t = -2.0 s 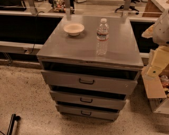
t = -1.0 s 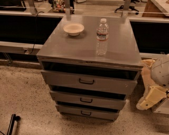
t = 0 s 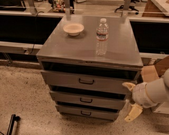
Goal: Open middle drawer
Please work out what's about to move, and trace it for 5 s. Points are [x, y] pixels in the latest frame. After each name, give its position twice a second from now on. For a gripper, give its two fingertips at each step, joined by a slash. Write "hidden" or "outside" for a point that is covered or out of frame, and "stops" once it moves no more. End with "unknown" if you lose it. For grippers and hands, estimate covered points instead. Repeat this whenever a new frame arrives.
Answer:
gray drawer with black handle: [87, 98] [87, 98] [87, 98] [87, 98] [87, 98] [87, 98] [87, 98] [87, 99] [87, 100] [86, 104] [86, 105]
robot gripper with yellow fingers: [123, 84]/[126, 121] [123, 88]/[124, 124] [117, 91]/[118, 125] [111, 95]/[110, 126] [108, 96]/[106, 125] [108, 94]/[106, 122] [109, 93]/[106, 119] [109, 97]/[107, 118] [108, 100]/[107, 116] [110, 110]/[110, 127] [114, 120]/[116, 134]

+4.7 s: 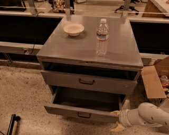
gray drawer with black handle: [86, 105] [86, 105] [86, 105] [86, 105] [86, 105] [86, 105] [86, 105] [86, 105] [86, 107] [85, 110] [84, 113]
robot gripper with yellow fingers: [110, 113]/[111, 130] [114, 118]/[117, 134] [115, 111]/[119, 134] [111, 104]/[115, 130] [106, 103]/[107, 117] [106, 104]/[107, 112] [106, 105]/[107, 107] [106, 107]/[106, 108] [106, 111]/[106, 113] [107, 116]/[108, 118] [108, 121]/[108, 123]

